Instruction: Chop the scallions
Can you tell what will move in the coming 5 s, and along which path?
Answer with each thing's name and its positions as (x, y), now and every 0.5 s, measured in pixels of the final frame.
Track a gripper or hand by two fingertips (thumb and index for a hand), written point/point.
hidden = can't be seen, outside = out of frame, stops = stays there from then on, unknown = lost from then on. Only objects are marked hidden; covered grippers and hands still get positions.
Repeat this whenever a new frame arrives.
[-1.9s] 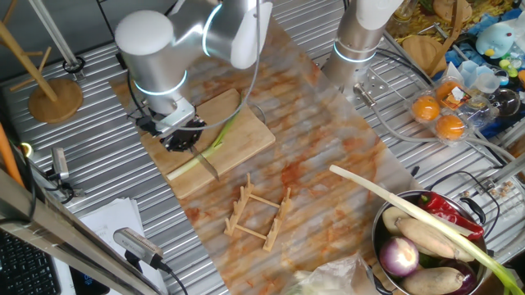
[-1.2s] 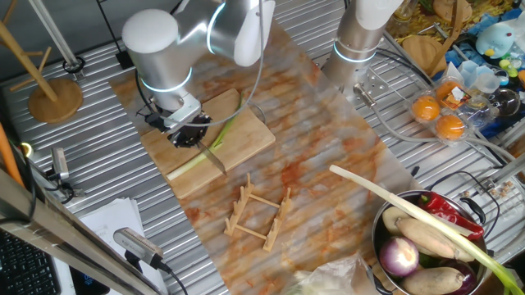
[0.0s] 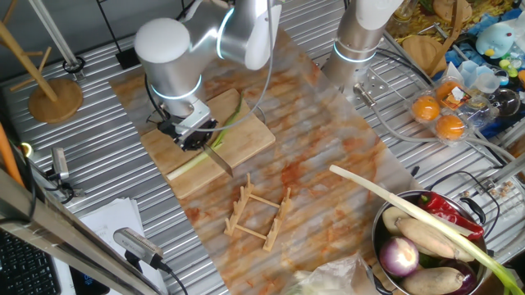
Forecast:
steel kitchen knife: (204, 147) (205, 148) (206, 148) (206, 148) (206, 148) (205, 148) (204, 147) (203, 147) (200, 146) (197, 145) (193, 144)

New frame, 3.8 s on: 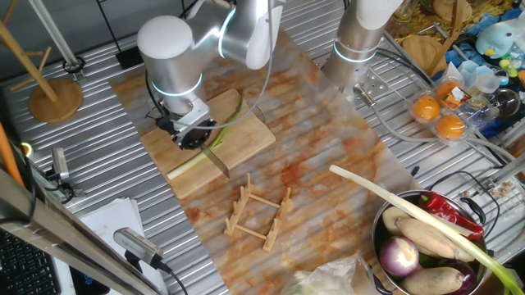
steel kitchen knife: (202, 147) (198, 146) (195, 145) (191, 144) (188, 143) (184, 142) (181, 141) (177, 140) (174, 139) (170, 138) (167, 137)
short green scallion: (211, 147) (209, 148) (207, 148) (205, 148) (203, 149) (201, 149) (199, 149) (196, 149) (194, 150) stops

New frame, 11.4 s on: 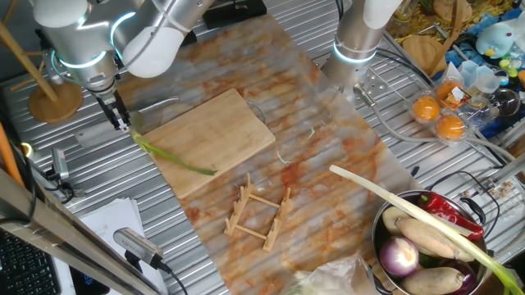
steel kitchen knife: (121, 124) (144, 132) (168, 140) (196, 148) (218, 161) (228, 151) (235, 138) (233, 128) (230, 123) stops
short green scallion: (164, 153) (158, 153) (158, 155) (180, 166) (210, 182) (213, 185) (213, 185) (213, 185) (213, 185) (213, 185) (213, 178)
gripper: (127, 129)/(127, 128) (142, 137)/(142, 137) (173, 151)/(173, 151) (202, 161)/(202, 161) (228, 163)/(227, 163) (235, 147)/(235, 147) (232, 136)/(231, 136) (230, 126)/(229, 126) (227, 123)/(227, 123) stops

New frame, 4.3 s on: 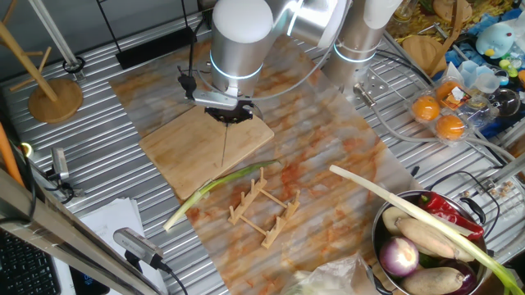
steel kitchen knife: (227, 122) (226, 120) (226, 121) (225, 122) (224, 123) (227, 124) (228, 123) (214, 122) (196, 123) (191, 123) (192, 126)
short green scallion: (213, 185) (213, 185) (213, 168) (212, 151) (212, 137) (212, 133) stops
human hand: outside (45, 251)/(52, 262) (93, 221)/(100, 230) (142, 191)/(149, 197) (164, 177)/(172, 182) (83, 229)/(94, 237) outside outside outside outside outside
gripper: (227, 123)/(226, 123) (228, 120)/(227, 120) (224, 122)/(224, 122) (225, 123)/(224, 123) (228, 124)/(227, 124) (229, 126)/(228, 125) (229, 123)/(229, 123) (215, 119)/(214, 119) (191, 125)/(190, 125) stops

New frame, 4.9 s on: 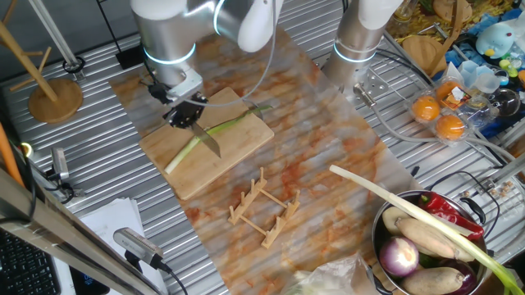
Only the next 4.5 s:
steel kitchen knife: (192, 125) (191, 129) (194, 134) (197, 135) (199, 136) (199, 137) (199, 135) (197, 136) (196, 133) (195, 140)
gripper: (190, 129)/(189, 129) (189, 133)/(189, 133) (192, 137)/(191, 137) (195, 136)/(195, 136) (197, 138)/(196, 138) (198, 139)/(198, 139) (197, 137)/(197, 137) (194, 137)/(194, 137) (194, 137)/(194, 137) (198, 145)/(197, 146)

